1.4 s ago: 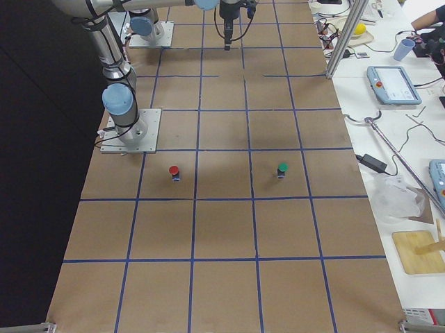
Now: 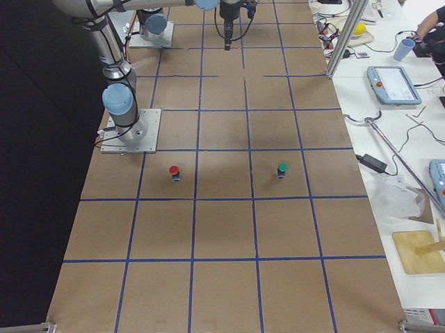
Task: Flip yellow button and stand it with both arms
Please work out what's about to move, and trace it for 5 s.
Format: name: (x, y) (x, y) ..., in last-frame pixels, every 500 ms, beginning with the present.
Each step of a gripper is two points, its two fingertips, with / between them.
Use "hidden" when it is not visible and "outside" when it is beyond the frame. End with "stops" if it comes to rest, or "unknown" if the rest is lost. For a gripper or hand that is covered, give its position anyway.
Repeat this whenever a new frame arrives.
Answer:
robot's left gripper: outside outside outside outside/(229, 3) (235, 3)/(229, 8) (234, 4)/(230, 8) (234, 2)/(232, 5) (239, 5)/(237, 6) (244, 12)/(243, 9) (242, 0)/outside outside

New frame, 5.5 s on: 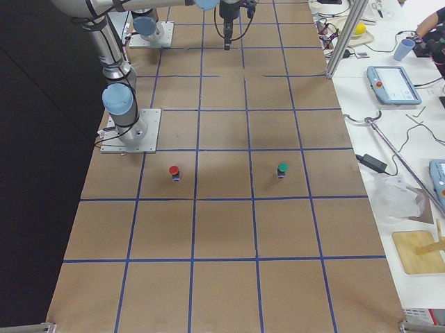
robot's right gripper: (227, 37)/(227, 50) (227, 37)/(227, 50) (227, 37)/(227, 50) (228, 38)/(228, 51) (238, 36)/(232, 54) (253, 9)/(241, 30) outside/(234, 12) outside/(230, 5) outside/(226, 2) outside/(229, 4) outside/(232, 6)

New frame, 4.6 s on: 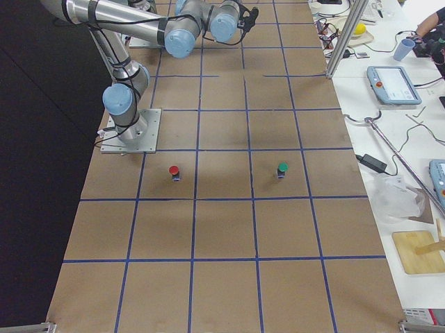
yellow push button: hidden hidden hidden hidden hidden hidden hidden hidden (216, 76) (220, 116) (222, 147)
robot's left gripper: outside outside outside outside outside outside outside (242, 8)/outside (246, 5)/(250, 6) outside/(244, 1) outside
robot's right gripper: outside/(232, 5) outside/(231, 5) outside/(229, 1) outside outside outside outside (226, 22)/(223, 31) (215, 65)/(215, 73) (217, 114)/(218, 121) (226, 151)/(228, 158)

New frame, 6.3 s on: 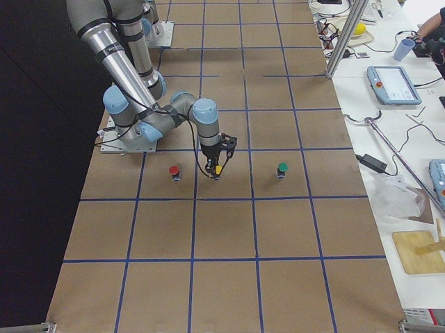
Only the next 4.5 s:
robot's right gripper: (215, 167)/(213, 174) (220, 162)/(217, 174) (222, 144)/(218, 161) (220, 114)/(216, 134) (217, 93)/(212, 113) (221, 64)/(218, 82) (228, 45)/(226, 62) (234, 39)/(235, 53) (239, 39)/(241, 53) (238, 40)/(240, 54)

